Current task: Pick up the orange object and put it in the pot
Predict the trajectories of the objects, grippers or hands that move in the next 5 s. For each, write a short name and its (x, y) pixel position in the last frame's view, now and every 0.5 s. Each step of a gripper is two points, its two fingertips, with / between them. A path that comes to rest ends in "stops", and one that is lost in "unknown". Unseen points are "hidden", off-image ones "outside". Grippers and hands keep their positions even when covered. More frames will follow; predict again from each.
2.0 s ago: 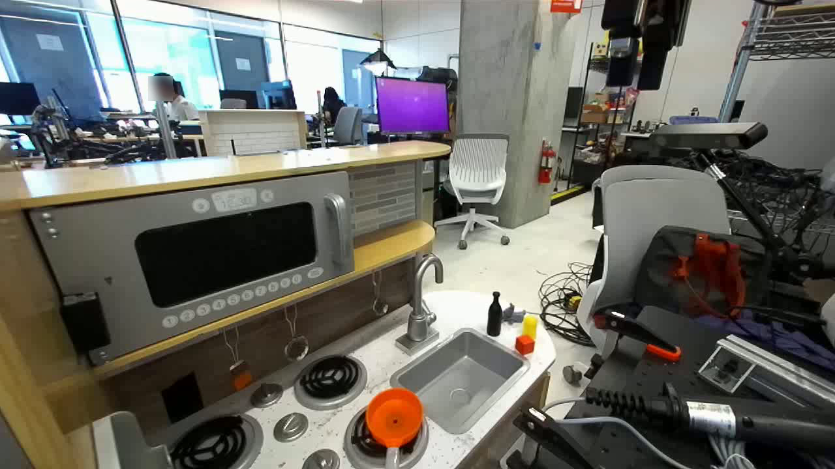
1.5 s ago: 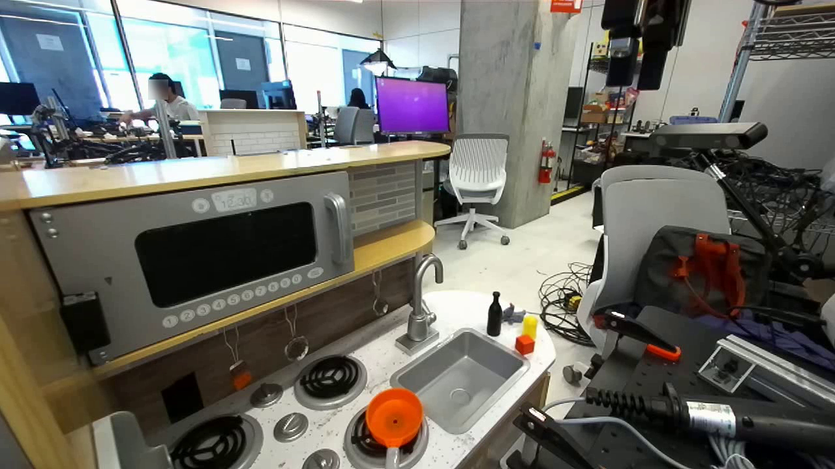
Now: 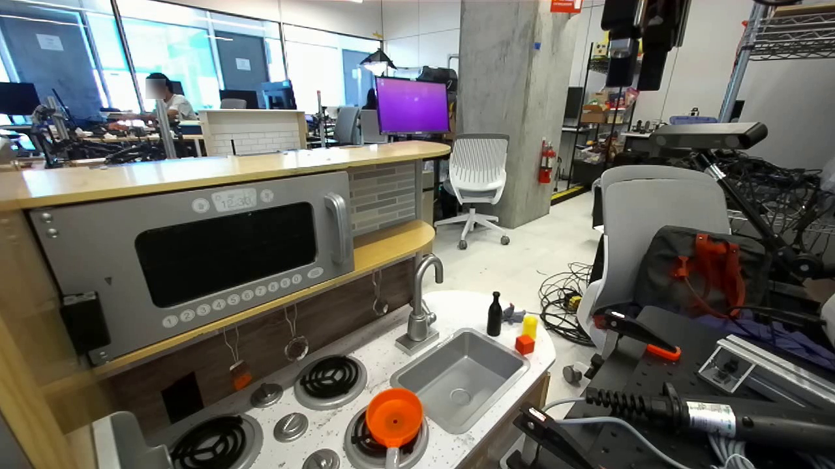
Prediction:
gripper: (648, 89)/(621, 87) (635, 103)/(607, 103) (600, 155)/(568, 160) (599, 218)/(569, 228) (579, 262)/(553, 276) (568, 283)/(547, 300) (561, 298)/(541, 317) (568, 315)/(546, 334) (556, 319)/(534, 338) (548, 333)/(526, 352) (540, 338)/(519, 358)

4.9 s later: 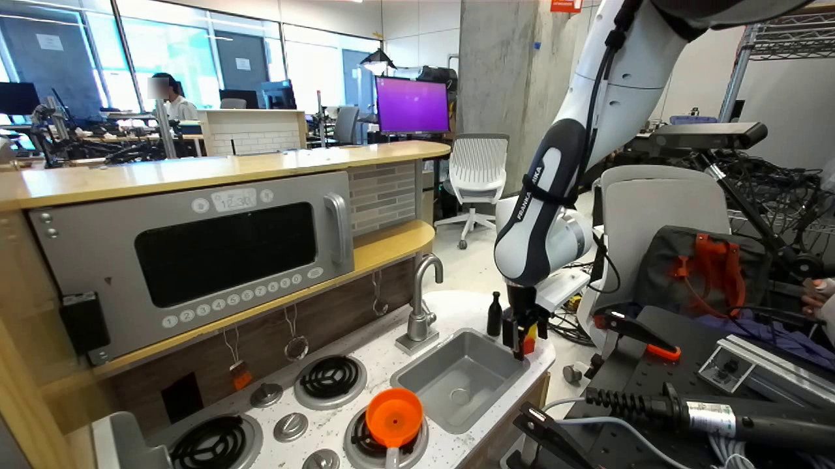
orange cube: (524, 344) (524, 344) (518, 345) (509, 349) (497, 354) (481, 372) (461, 390) (432, 391) (417, 402) (400, 407) (390, 413)
gripper: (543, 338)/(521, 359) (532, 341)/(518, 355) (525, 345)/(519, 353) (510, 343)/(504, 352) (500, 347)/(495, 359) (484, 370)/(476, 384) (470, 392)/(458, 407) (436, 387)/(422, 400) (424, 398)/(411, 412) (408, 398)/(395, 413) (404, 393)/(379, 420)

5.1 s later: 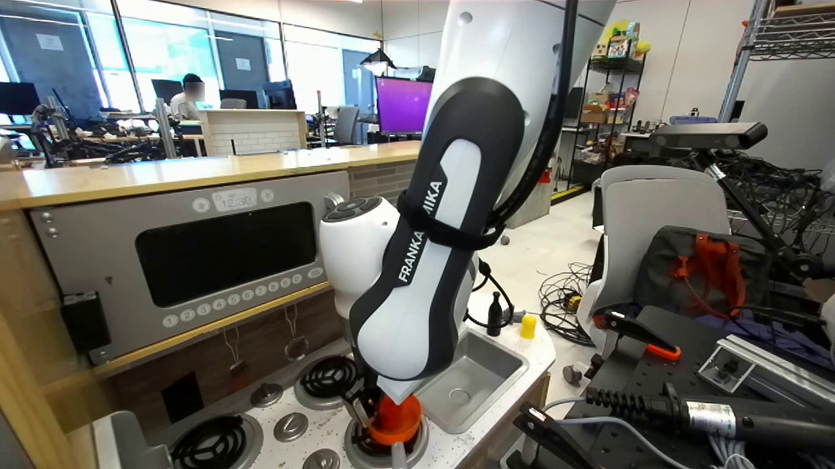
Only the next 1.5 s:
gripper: (405, 392)/(378, 421) (410, 383)/(373, 422) (442, 383)/(405, 422) (457, 340)/(421, 376)

